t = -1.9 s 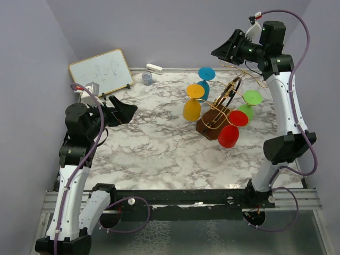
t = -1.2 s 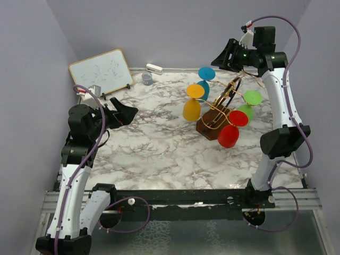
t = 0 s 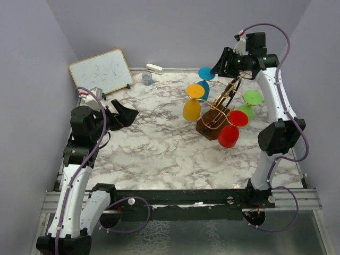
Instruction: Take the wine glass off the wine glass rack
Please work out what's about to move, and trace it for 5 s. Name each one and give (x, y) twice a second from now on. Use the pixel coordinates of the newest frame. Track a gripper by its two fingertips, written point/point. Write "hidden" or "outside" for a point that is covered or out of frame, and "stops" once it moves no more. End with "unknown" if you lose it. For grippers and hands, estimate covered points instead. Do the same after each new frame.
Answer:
blue wine glass: (203, 86) (203, 86) (204, 86) (209, 84) (208, 84) (208, 83) (211, 84) (213, 80) (206, 63) (175, 69) (165, 90)
robot's left gripper: (123, 114)/(137, 111) (123, 116)/(138, 112) (123, 116)/(137, 112) (123, 116)/(137, 112) (123, 116)/(137, 112) (123, 117)/(137, 113) (123, 117)/(137, 113) (123, 117)/(137, 113) (123, 116)/(137, 111) (117, 88)/(130, 81) (132, 113)/(139, 101)
robot's right gripper: (211, 72)/(218, 75) (210, 73)/(216, 76) (211, 73)/(212, 73) (209, 71)/(210, 71) (206, 71)/(207, 72) (206, 73)/(206, 73) (211, 74)/(211, 75) (214, 69)/(214, 70) (208, 54)/(208, 54) (164, 71)/(164, 70) (158, 117)/(158, 116)

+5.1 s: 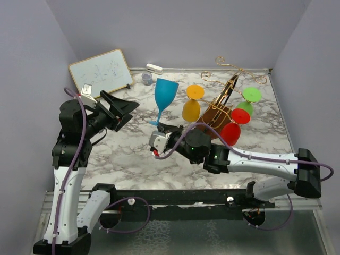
blue wine glass: (165, 97) (169, 93) (161, 99) (156, 103) (158, 106) (155, 113) (154, 119) stops
robot's left gripper: (132, 114)/(138, 103) (135, 122)/(140, 110) (138, 123)/(142, 112) (141, 123)/(143, 116) (143, 121)/(143, 121) (138, 125)/(138, 125) (137, 129)/(137, 129) stops
robot's right gripper: (158, 123)/(158, 122) (158, 120)/(158, 119) (150, 127)/(150, 126) (144, 130)/(145, 129) (146, 133)/(147, 130) (167, 136)/(174, 126) (163, 110)/(172, 99) (164, 68)/(171, 62) (167, 97)/(171, 92) (167, 103)/(171, 98) (160, 110)/(162, 109)

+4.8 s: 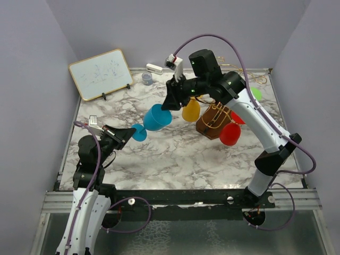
blue wine glass: (154, 120) (153, 118) (141, 110) (131, 119) (128, 122) (126, 117) stops
robot's left gripper: (135, 128)/(135, 128) (130, 131)/(134, 126) (103, 139)/(113, 128) (89, 135)/(103, 125) (90, 137)/(104, 128) (94, 133)/(109, 124) (123, 104)/(135, 100) (137, 96)/(147, 92) (139, 94)/(149, 91) (140, 96)/(149, 93) (140, 99)/(149, 96)
robot's right gripper: (162, 108)/(165, 104) (161, 110)/(161, 109) (153, 98)/(154, 98) (137, 118)/(138, 118) (132, 118)/(138, 114) (135, 94)/(146, 87) (205, 56)/(215, 56) (268, 81)/(275, 87) (260, 95)/(265, 101) (259, 95)/(264, 100) (257, 94)/(259, 98)

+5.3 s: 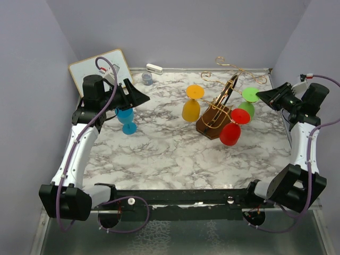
green wine glass: (247, 106) (252, 103) (255, 103) (252, 105) (249, 105) (250, 101) (262, 85) (249, 63) (197, 61) (169, 89) (163, 97)
robot's left gripper: (140, 100)/(149, 97) (140, 101)/(149, 98) (139, 101)/(148, 98) (139, 101)/(148, 99) (139, 101)/(148, 99) (139, 101)/(148, 98) (138, 101)/(147, 99) (137, 104)/(146, 100) (131, 108)/(137, 101) (136, 118)/(138, 107) (144, 124)/(144, 112)
robot's right gripper: (258, 94)/(259, 95) (259, 92)/(259, 92) (261, 92)/(261, 93) (258, 94)/(258, 95) (257, 94)/(257, 94) (257, 89)/(257, 89) (270, 81)/(270, 82) (252, 51)/(252, 51) (189, 74)/(190, 73) (160, 115)/(161, 114) (154, 124)/(154, 123)

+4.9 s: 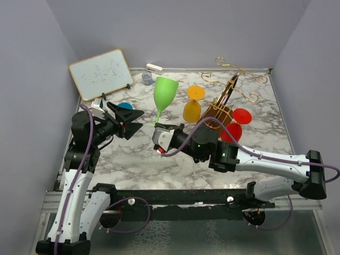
green wine glass: (164, 96) (158, 100) (151, 104) (153, 109) (154, 116) (154, 124) (154, 125) (154, 124) (153, 123) (147, 113) (142, 114)
robot's left gripper: (142, 123)/(143, 111) (147, 125)/(146, 113) (147, 122)/(147, 121) (147, 123)/(147, 123) (142, 124)/(142, 124) (139, 129)/(140, 129) (139, 129)/(139, 129) (138, 129)/(138, 128) (123, 136)/(129, 129) (109, 140)/(117, 132) (102, 138)/(110, 131)
robot's right gripper: (155, 124)/(156, 123) (148, 126)/(149, 125) (146, 132)/(146, 131) (157, 138)/(160, 129) (176, 115)/(183, 104) (158, 88)/(166, 79) (162, 115)/(168, 106) (165, 116)/(165, 115) (163, 113)/(163, 112) (154, 105)/(155, 104) (150, 106)/(151, 106)

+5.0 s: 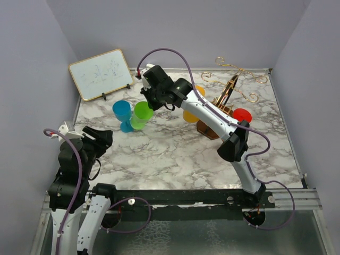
yellow wine glass: (192, 105) (192, 105) (192, 105) (192, 105) (192, 105) (192, 105) (192, 105) (192, 105) (192, 105) (190, 104) (185, 102)
robot's left gripper: (102, 138)/(110, 131) (102, 138)/(110, 131) (102, 138)/(110, 131) (105, 139)/(116, 130) (131, 113)/(141, 106) (170, 88)/(178, 85) (176, 91)/(185, 88) (184, 90)/(192, 86) (189, 91)/(193, 90) (190, 89)/(191, 89) (189, 89)/(190, 89)
robot's right gripper: (150, 106)/(151, 106) (152, 108)/(152, 107) (148, 108)/(152, 105) (149, 105)/(155, 101) (181, 91)/(192, 87) (221, 100)/(232, 99) (226, 115)/(236, 115) stops

